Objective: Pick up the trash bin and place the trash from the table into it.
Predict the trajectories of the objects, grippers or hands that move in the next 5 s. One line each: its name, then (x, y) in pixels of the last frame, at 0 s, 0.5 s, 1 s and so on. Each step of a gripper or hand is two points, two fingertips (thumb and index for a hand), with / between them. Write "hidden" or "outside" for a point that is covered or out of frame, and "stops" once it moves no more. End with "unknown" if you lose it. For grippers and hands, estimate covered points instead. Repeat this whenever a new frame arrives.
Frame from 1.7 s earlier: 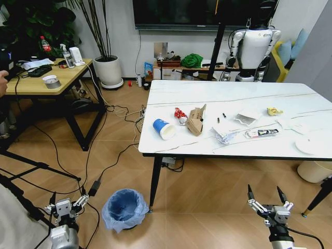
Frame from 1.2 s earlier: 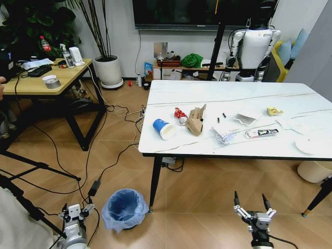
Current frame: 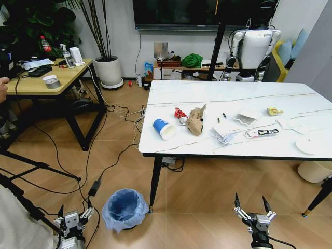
trash bin with blue liner: (125, 210) (124, 209) (124, 208) (123, 206) (123, 205) (122, 203) (121, 202) stops
crumpled white paper: (224, 136) (226, 132) (227, 129) (229, 125) (231, 122) (233, 118) (234, 114) (236, 111) stops
crumpled brown paper bag: (196, 121) (197, 118) (197, 114) (198, 111) (199, 107) (200, 103) (200, 99) (201, 96) stops
robot's left gripper: (65, 207)/(88, 200) (66, 206)/(89, 199) (66, 207)/(89, 200) (66, 207)/(89, 201) (67, 208)/(90, 201) (68, 209)/(91, 202) (68, 210)/(91, 203) (67, 209)/(91, 203) (75, 198)/(96, 195) (84, 204)/(103, 200) (84, 202)/(101, 197)
robot's right gripper: (261, 198)/(238, 196) (262, 196)/(239, 194) (262, 196)/(239, 194) (262, 198)/(239, 196) (262, 197)/(239, 196) (262, 199)/(239, 197) (263, 199)/(239, 198) (260, 200)/(237, 199) (246, 207)/(224, 206) (248, 214)/(226, 213) (249, 219)/(227, 217)

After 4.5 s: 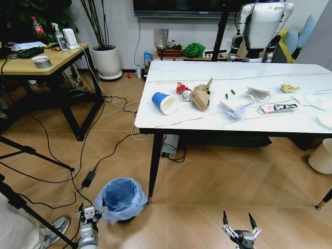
trash bin with blue liner: (121, 200) (121, 200) (121, 200) (121, 200) (121, 201) (121, 203) (120, 207) (117, 210) (128, 213) (136, 216) (133, 217)
robot's left gripper: (84, 204)/(103, 200) (84, 202)/(101, 197) (89, 204)/(106, 199) (93, 203)/(109, 198) (95, 204)/(104, 201) (102, 203)/(102, 203) (102, 202)/(102, 202) (97, 203)/(97, 203) (106, 204)/(106, 204) (112, 205)/(112, 205) (109, 205)/(110, 205)
robot's right gripper: (248, 214)/(226, 213) (249, 219)/(227, 217) (250, 221)/(228, 219) (249, 223)/(227, 221) (249, 221)/(227, 219) (249, 221)/(227, 219) (251, 221)/(229, 219) (257, 218)/(234, 217) stops

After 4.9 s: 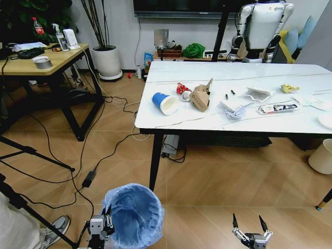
trash bin with blue liner: (133, 217) (133, 216) (135, 217) (136, 218) (136, 218) (139, 219) (139, 218) (137, 217) stops
crumpled white paper: (236, 110) (235, 113) (233, 117) (231, 121) (230, 124) (228, 128) (227, 131) (225, 135) (224, 138) (223, 141) (222, 144)
crumpled brown paper bag: (201, 96) (200, 99) (200, 102) (199, 106) (198, 110) (198, 113) (197, 117) (196, 120) (196, 123) (195, 126) (194, 129)
human hand with bead bracelet: outside outside outside outside outside (5, 80)/(1, 87) (8, 83)/(5, 91) (12, 88)/(9, 95) (8, 93)/(14, 96) (6, 96)/(18, 98) (7, 98)/(20, 102)

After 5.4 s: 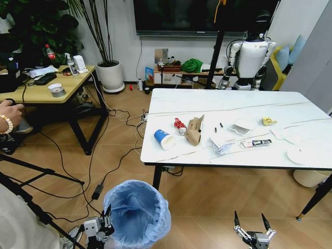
crumpled white paper: (222, 146) (220, 149) (219, 151) (219, 152) (219, 153) (219, 153) (219, 153) (219, 153) (218, 152) (217, 152) (222, 150)
human hand with bead bracelet: (10, 102)/(23, 106) (14, 106)/(27, 110) (17, 110)/(30, 114) (17, 111)/(30, 115) (8, 99)/(23, 103) (16, 89)/(29, 93) (25, 86)/(36, 90) (33, 84)/(42, 89) stops
robot's right gripper: (260, 215)/(237, 214) (260, 215)/(237, 213) (260, 214)/(237, 213) (261, 215)/(238, 213) (263, 198)/(239, 197) (262, 177)/(239, 177) (249, 158)/(232, 156) (232, 154)/(218, 149) (225, 156)/(214, 152) (224, 153)/(220, 152) (224, 153)/(224, 153)

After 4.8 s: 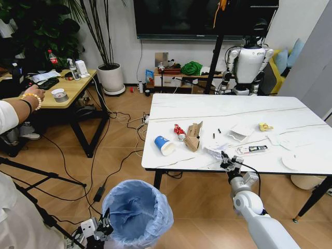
trash bin with blue liner: (137, 215) (142, 214) (154, 204) (165, 200) (176, 203) (177, 204) (164, 206) (156, 209) (148, 212) (141, 215) (139, 215)
crumpled white paper: (216, 151) (229, 148) (228, 142) (196, 171) (187, 188) (180, 203) (161, 208) (152, 214) (145, 220) (139, 223) (137, 223)
human hand with bead bracelet: (35, 86)/(45, 91) (33, 82)/(43, 88) (5, 80)/(17, 85) outside outside outside (4, 92)/(11, 98) (4, 90)/(13, 95) (5, 88)/(15, 92) (8, 85)/(19, 88) (11, 81)/(22, 85)
robot's left gripper: (108, 210)/(108, 210) (113, 208)/(113, 208) (126, 198)/(126, 198) (139, 194)/(139, 194) (148, 197)/(148, 197) (152, 199)/(152, 199) (138, 201)/(138, 201) (115, 205)/(116, 205) (120, 201)/(120, 201) (116, 205)/(116, 205) (113, 206)/(113, 206)
robot's right gripper: (223, 153)/(223, 153) (236, 151)/(236, 151) (237, 147)/(237, 147) (209, 176)/(209, 176) (202, 192)/(202, 192) (200, 198)/(195, 203) (218, 175)/(204, 185) (228, 165)/(211, 174) (225, 160)/(208, 167) (216, 156)/(200, 163) (212, 144)/(197, 148)

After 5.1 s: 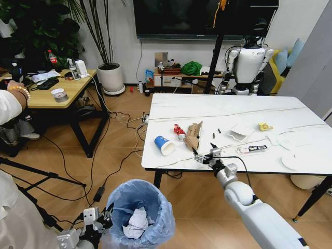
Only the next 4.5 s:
trash bin with blue liner: (139, 215) (140, 214) (140, 214) (140, 215) (140, 215) (141, 215) (145, 211) (152, 207) (153, 207) (158, 203)
crumpled white paper: (136, 223) (137, 222) (138, 223) (138, 223) (138, 223) (139, 223) (143, 219) (150, 214) (151, 215) (156, 211)
crumpled brown paper bag: (193, 137) (193, 137) (193, 136) (193, 135) (194, 132) (201, 132) (218, 128) (225, 121) (196, 136) (179, 153)
human hand with bead bracelet: (11, 81)/(23, 84) (17, 81)/(29, 84) (19, 80)/(32, 84) (22, 80)/(35, 84) (23, 81)/(36, 84) (22, 80)/(36, 84) (17, 78)/(29, 81) (4, 75)/(17, 78) outside outside
robot's left gripper: (113, 205)/(113, 205) (114, 204)/(114, 204) (114, 205)/(114, 205) (114, 205)/(114, 205) (114, 206)/(114, 206) (115, 206)/(115, 206) (119, 202)/(119, 202) (126, 199)/(126, 199) (127, 198)/(127, 198) (131, 194)/(131, 194)
robot's right gripper: (208, 144)/(193, 148) (196, 143)/(181, 146) (201, 141)/(186, 143) (201, 140)/(186, 142) (197, 140)/(189, 141) (199, 141)/(196, 142) (214, 139)/(213, 139) (223, 134)/(222, 134) (194, 163)/(192, 164) (184, 178)/(183, 179)

